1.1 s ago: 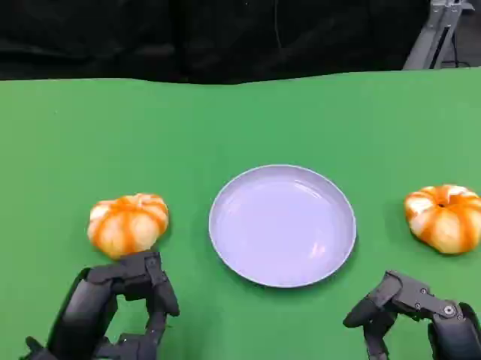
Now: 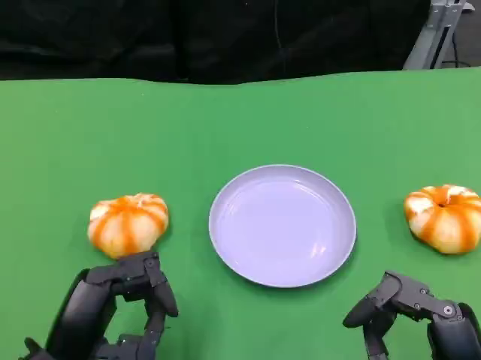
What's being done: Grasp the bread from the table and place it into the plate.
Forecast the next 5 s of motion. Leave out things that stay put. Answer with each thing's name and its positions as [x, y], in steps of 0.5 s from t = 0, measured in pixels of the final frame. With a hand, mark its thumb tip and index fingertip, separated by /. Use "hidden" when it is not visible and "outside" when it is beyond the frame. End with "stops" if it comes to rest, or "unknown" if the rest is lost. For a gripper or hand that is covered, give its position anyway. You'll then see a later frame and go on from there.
orange striped bread: [129, 226] [129, 226] [129, 226] [129, 226] [129, 226] [129, 226] [129, 226] [129, 226] [130, 226] [136, 221] [148, 206]
left robot hand: [151, 299]/[175, 315] [155, 288]/[175, 262] [159, 277]/[174, 208] [156, 266]/[171, 176] [145, 257]/[165, 178] [137, 252]/[160, 185] [131, 250]/[154, 191] [129, 248]/[155, 196] [134, 247]/[156, 202] [151, 237]/[165, 202] [172, 220]/[182, 192]
right robot hand: [386, 315]/[343, 323] [383, 312]/[341, 321] [381, 310]/[338, 318] [379, 308]/[336, 317] [377, 310]/[334, 319] [375, 313]/[332, 322] stops

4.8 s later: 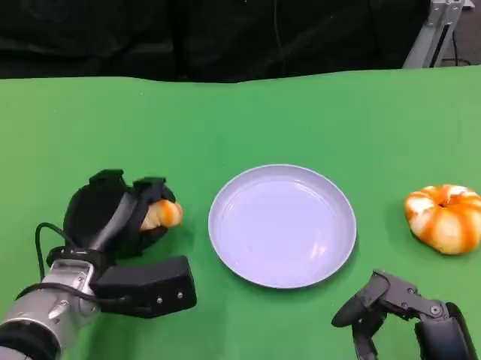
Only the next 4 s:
orange striped bread: [141, 215] [165, 196] [219, 198] [274, 221] [277, 233] stops
left robot hand: [165, 228]/[174, 201] [189, 211]/[199, 184] [240, 217]/[254, 189] [287, 240]/[313, 207] [273, 258]/[325, 188] [256, 263]/[296, 178] [238, 265]/[257, 169] [189, 272]/[210, 262] [158, 283]/[182, 294]

